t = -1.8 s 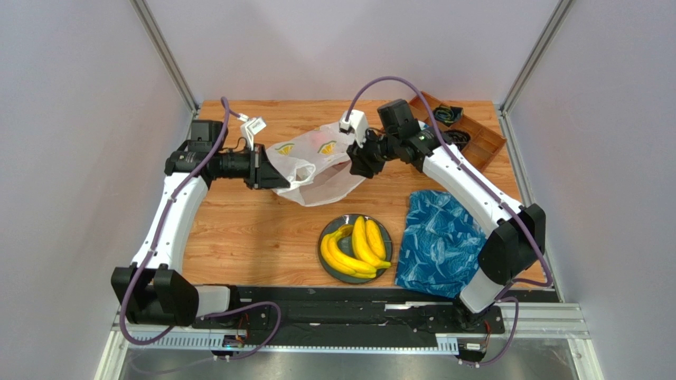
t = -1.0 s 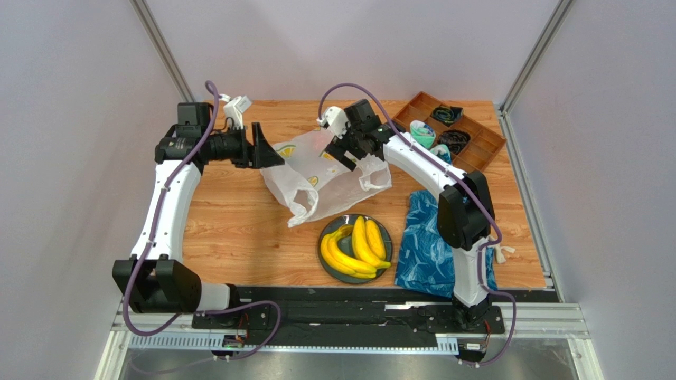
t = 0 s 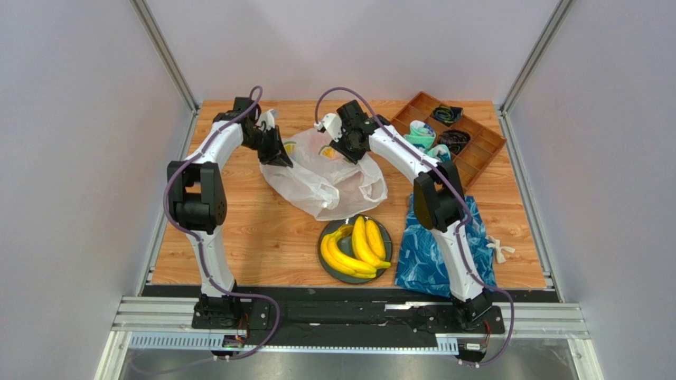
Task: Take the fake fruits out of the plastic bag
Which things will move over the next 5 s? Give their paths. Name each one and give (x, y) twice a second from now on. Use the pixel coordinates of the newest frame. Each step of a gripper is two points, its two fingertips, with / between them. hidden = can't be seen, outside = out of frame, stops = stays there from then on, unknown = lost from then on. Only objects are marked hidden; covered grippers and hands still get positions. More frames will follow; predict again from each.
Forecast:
white plastic bag with fruit prints: (323, 174) (335, 162) (338, 175) (339, 186) (339, 187) (340, 185) (342, 183) (334, 179) (319, 181) (319, 179) (355, 176)
red-orange fake pepper: hidden (359, 161) hidden hidden hidden hidden hidden (346, 180) hidden hidden hidden
robot's left gripper: (291, 164)/(291, 164) (283, 117)/(283, 117) (293, 157)/(293, 157) (287, 146)/(297, 151) (301, 220)/(308, 235) (307, 223)/(314, 232) (323, 199)/(323, 199) (339, 186)/(339, 186) (339, 187)/(339, 187) (337, 194)/(337, 194) (331, 198)/(331, 198)
robot's right gripper: (351, 160)/(355, 155) (363, 135)/(363, 135) (366, 177)/(374, 169) (359, 169)/(376, 147) (355, 200)/(364, 185) (352, 208)/(359, 194) (346, 206)/(348, 200) (337, 193)/(347, 179) (332, 184)/(348, 165) (336, 173)/(343, 165) (385, 204)/(399, 195)

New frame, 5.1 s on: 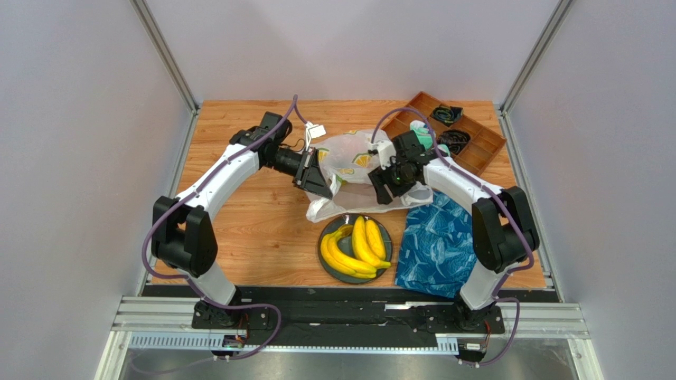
white plastic bag with fruit prints: (362, 176) (349, 169) (335, 165) (347, 167) (366, 171) (360, 172) (354, 170) (341, 161) (336, 160) (331, 171) (332, 173)
red-orange fake pepper: hidden (361, 165) (351, 155) hidden hidden hidden (362, 171) (358, 160) hidden hidden hidden
robot's left gripper: (332, 196)/(332, 196) (335, 188)/(335, 188) (337, 188)/(337, 188) (335, 191)/(335, 191) (339, 188)/(339, 188) (345, 168)/(345, 168) (343, 149)/(343, 149) (347, 158)/(347, 158) (349, 170)/(349, 170) (344, 176)/(344, 176) (343, 176)/(343, 176)
robot's right gripper: (378, 202)/(393, 192) (359, 176)/(380, 162) (344, 161)/(364, 148) (346, 156)/(356, 151) (388, 183)/(402, 172) (359, 194)/(360, 193) (346, 193)/(351, 188) (328, 155)/(348, 149) (336, 158)/(358, 153) (319, 183)/(337, 175) (348, 188)/(352, 186)

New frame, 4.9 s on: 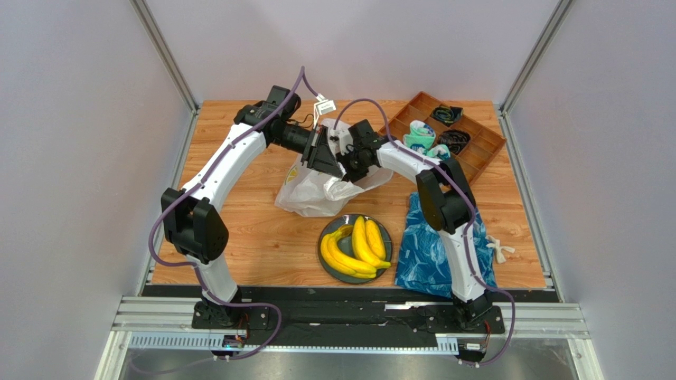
white plastic bag with fruit prints: (330, 173) (349, 176) (349, 175) (349, 172) (348, 170) (348, 170) (346, 170) (341, 163) (343, 152) (350, 157) (353, 167)
red-orange fake pepper: hidden (365, 171) (365, 170) hidden (365, 167) (365, 166) (364, 163) (358, 151) hidden (364, 158) (353, 166)
robot's left gripper: (343, 175)/(343, 175) (332, 194)/(332, 194) (338, 192)/(338, 192) (342, 177)/(342, 177) (345, 168)/(345, 168) (347, 166)/(347, 166) (348, 165)/(348, 165) (349, 171)/(349, 171) (349, 175)/(349, 175) (347, 167)/(347, 167) (341, 150)/(341, 150)
robot's right gripper: (341, 186)/(346, 183) (391, 198)/(391, 198) (367, 194)/(382, 179) (355, 177)/(367, 168) (363, 183)/(367, 164) (369, 181)/(365, 168) (365, 189)/(356, 172) (365, 176)/(349, 154) (374, 161)/(359, 144) (375, 163)/(367, 145) (350, 172)/(352, 152)

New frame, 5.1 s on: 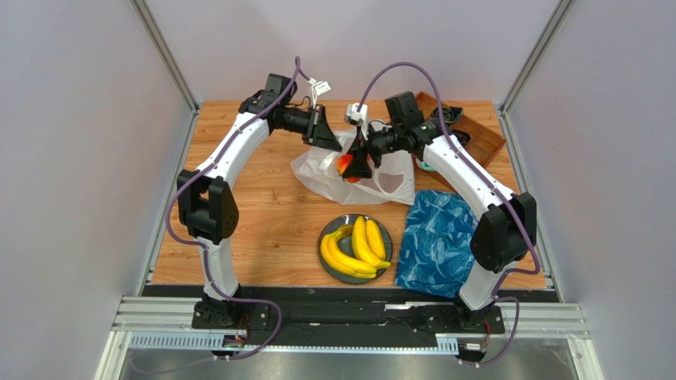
red-orange fake pepper: (350, 168) (383, 223) (391, 238) (388, 242) (383, 232) (381, 228) (380, 238) (381, 246) stops
robot's right gripper: (343, 174)/(346, 157) (374, 226)/(378, 209) (379, 242)/(385, 228) (374, 245)/(381, 230) (382, 238)/(391, 221) (382, 233)/(388, 221) (385, 236)/(386, 232) (387, 238)/(391, 237) (405, 223)/(419, 204) (398, 237)/(409, 209) (389, 260)/(394, 232)

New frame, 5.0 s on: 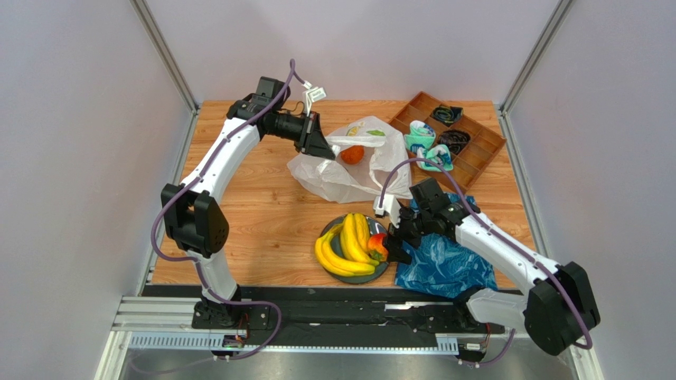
white plastic bag with fruit prints: (352, 160) (351, 160) (351, 161) (351, 161) (351, 161) (351, 160) (348, 157) (342, 152) (346, 151) (368, 145) (372, 157)
small orange fake pumpkin: (352, 152) (352, 152) (352, 152) (352, 152) (352, 152) (352, 152) (357, 148) (357, 150) (364, 148) (374, 163) (356, 214)
green fake fruit: hidden hidden (340, 172) (340, 172) hidden hidden hidden hidden hidden (354, 156) (357, 156)
robot's left gripper: (335, 157)/(335, 157) (335, 158)/(335, 158) (335, 163)/(335, 163) (337, 162)/(337, 162) (338, 153)/(338, 153) (343, 148)/(343, 148) (357, 163)/(357, 163) (358, 171)/(358, 171) (354, 178)/(354, 178) (346, 147)/(346, 147) (336, 143)/(336, 143)
robot's right gripper: (387, 260)/(393, 232) (383, 248)/(387, 235) (385, 246)/(384, 239) (390, 239)/(389, 228) (388, 191)/(398, 168) (358, 167)/(366, 156) (352, 158)/(371, 144) (334, 151)/(352, 139) (349, 151)/(364, 143) (352, 177)/(358, 163) (342, 231)/(338, 217)

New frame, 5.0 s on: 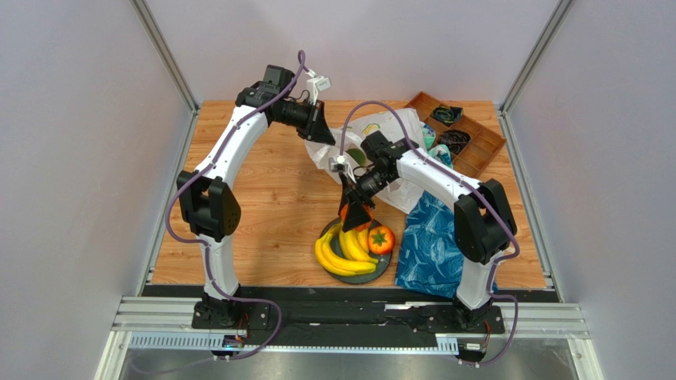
white plastic bag with fruit prints: (372, 157) (372, 166) (372, 166) (372, 167) (374, 168) (378, 158) (374, 162) (334, 156) (360, 159) (366, 172) (346, 167)
small orange fake pumpkin: (356, 215) (347, 237) (341, 242) stops
robot's left gripper: (336, 143)/(336, 143) (329, 142)/(329, 142) (329, 143)/(329, 143) (330, 142)/(330, 142) (336, 144)/(336, 144) (341, 150)/(341, 150) (361, 161)/(361, 161) (370, 165)/(370, 165) (369, 164)/(369, 164) (355, 183)/(355, 183) (318, 155)/(318, 155)
robot's right gripper: (342, 231)/(338, 217) (340, 254)/(332, 241) (335, 258)/(325, 240) (337, 206)/(330, 185) (351, 190)/(356, 182) (367, 163)/(378, 155) (351, 160)/(370, 152) (324, 167)/(338, 160) (383, 179)/(404, 176) (374, 201)/(394, 193) (360, 173)/(377, 166)

